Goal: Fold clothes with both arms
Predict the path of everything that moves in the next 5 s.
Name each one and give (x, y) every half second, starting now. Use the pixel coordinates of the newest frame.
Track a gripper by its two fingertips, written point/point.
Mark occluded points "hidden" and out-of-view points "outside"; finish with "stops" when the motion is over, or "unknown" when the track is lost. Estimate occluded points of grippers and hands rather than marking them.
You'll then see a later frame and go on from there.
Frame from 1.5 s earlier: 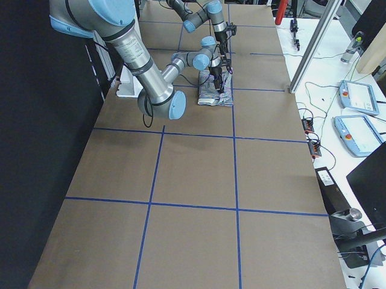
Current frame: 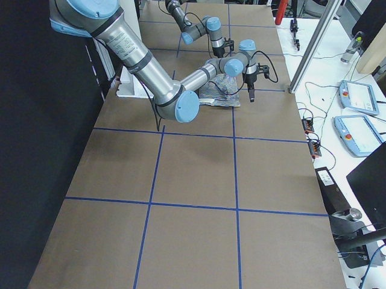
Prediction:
robot's left gripper: (223, 67)/(223, 74) (221, 71)/(221, 78) (225, 71)/(225, 78) (237, 66)/(238, 74) (246, 57)/(245, 65) (248, 54)/(246, 61) stops
robot's right gripper: (251, 93)/(252, 102) (250, 93)/(252, 102) (250, 93)/(251, 102) (249, 92)/(251, 101) (241, 85)/(240, 95) (233, 87)/(231, 92) (230, 92)/(229, 95) (227, 91)/(225, 94) (227, 91)/(225, 95) (231, 91)/(228, 96) (231, 93)/(229, 97)

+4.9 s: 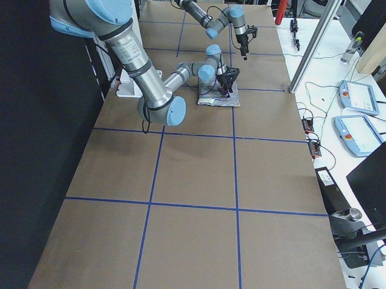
robot's left gripper: (247, 54)/(245, 61) (246, 55)/(244, 62) (245, 57)/(243, 63) (240, 53)/(238, 59) (231, 32)/(227, 39) (229, 10)/(224, 17) (223, 3)/(221, 11) outside stops
robot's right gripper: (231, 93)/(229, 98) (232, 96)/(232, 96) (235, 100)/(235, 100) (241, 93)/(238, 100) (242, 104)/(244, 115) (228, 143)/(232, 159) (204, 177)/(204, 197) (198, 184)/(195, 204) (195, 186)/(192, 206) stops

